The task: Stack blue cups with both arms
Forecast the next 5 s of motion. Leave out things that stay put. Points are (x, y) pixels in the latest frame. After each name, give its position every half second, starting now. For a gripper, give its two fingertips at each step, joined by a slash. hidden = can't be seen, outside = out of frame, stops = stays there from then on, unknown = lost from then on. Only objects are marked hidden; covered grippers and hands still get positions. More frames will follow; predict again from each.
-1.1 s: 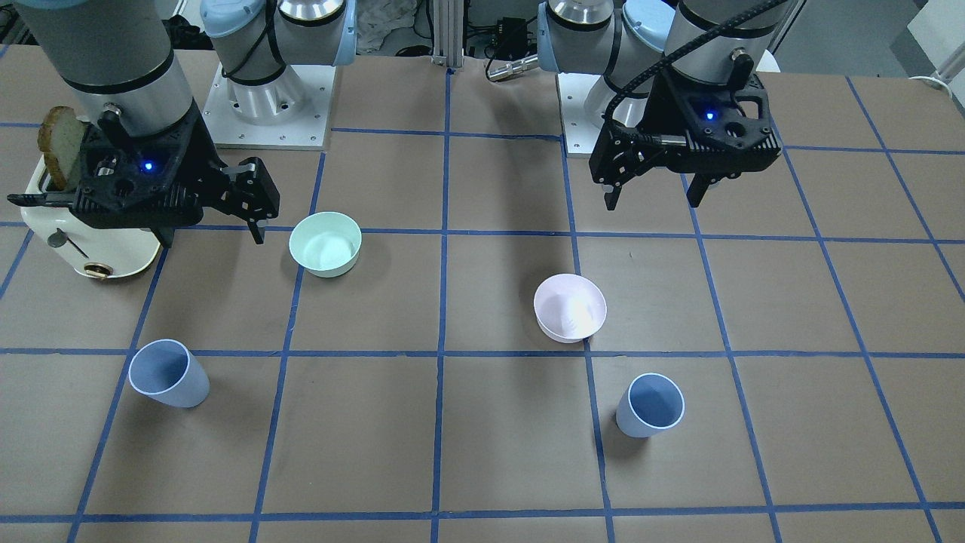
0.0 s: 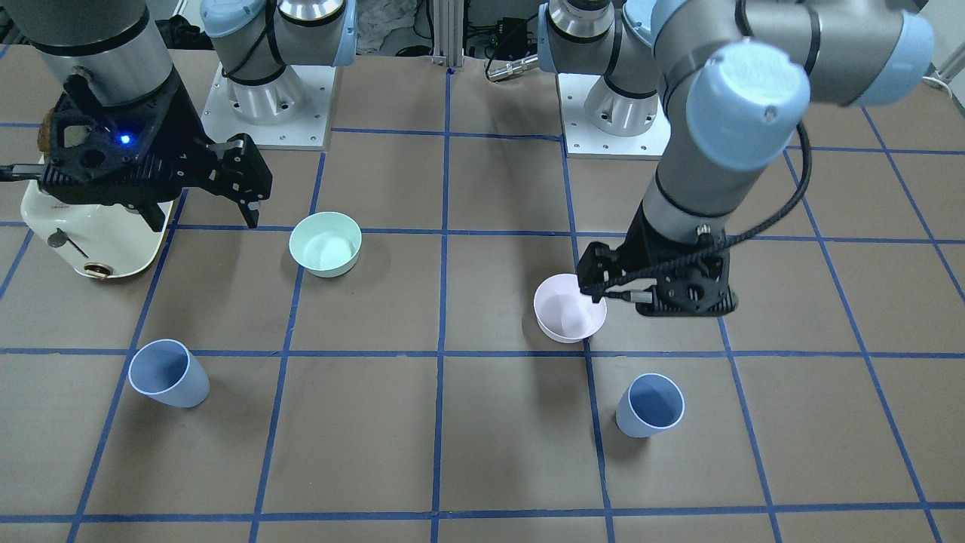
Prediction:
blue cup: (650, 406) hidden hidden hidden hidden hidden (446, 345) stops
blue cup: (169, 374) (169, 374) (169, 374) (169, 374) (169, 375) (169, 375) (195, 368) (285, 344) (375, 319) (432, 307) (446, 311)
robot's left gripper: (666, 296)/(597, 297) (658, 374)/(594, 375) (649, 409)/(599, 409) (610, 412)/(607, 412) (505, 377)/(502, 377) (434, 344)/(431, 344) (445, 339)/(414, 337) (547, 292)/(479, 292) (633, 199)/(558, 201) (672, 187)/(598, 193) (678, 217)/(602, 220)
robot's right gripper: (253, 224)/(167, 227) (221, 237)/(137, 236) (147, 332)/(69, 329) (151, 388)/(92, 389) (158, 383)/(105, 384) (148, 381)/(131, 381) (138, 370)/(135, 370) (197, 350)/(194, 350) (334, 313)/(331, 313) (416, 287)/(413, 287) (423, 292)/(420, 292)

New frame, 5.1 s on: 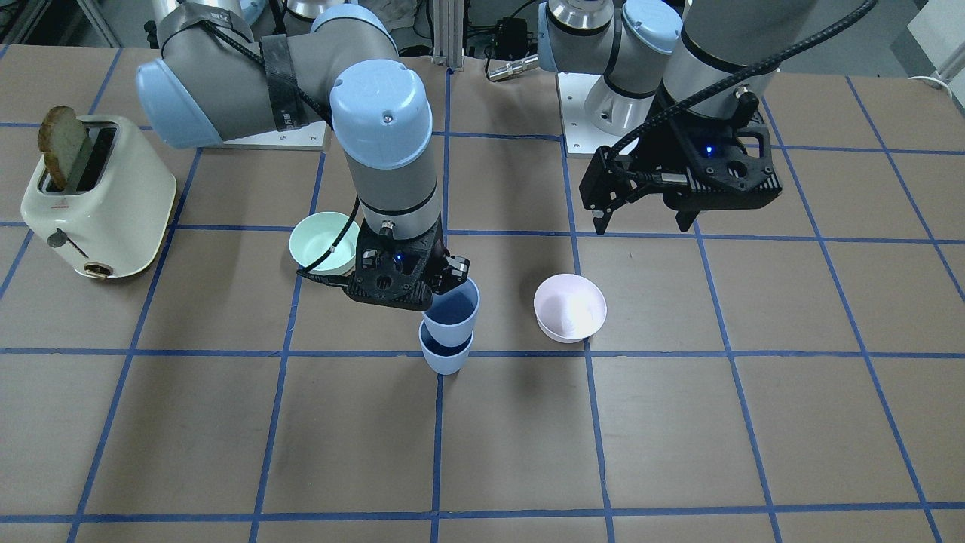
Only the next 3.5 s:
robot's right gripper: (424, 299)/(421, 298) (425, 313)/(417, 312) (389, 331)/(346, 324) (271, 258)/(187, 255) (256, 237)/(173, 238) stops

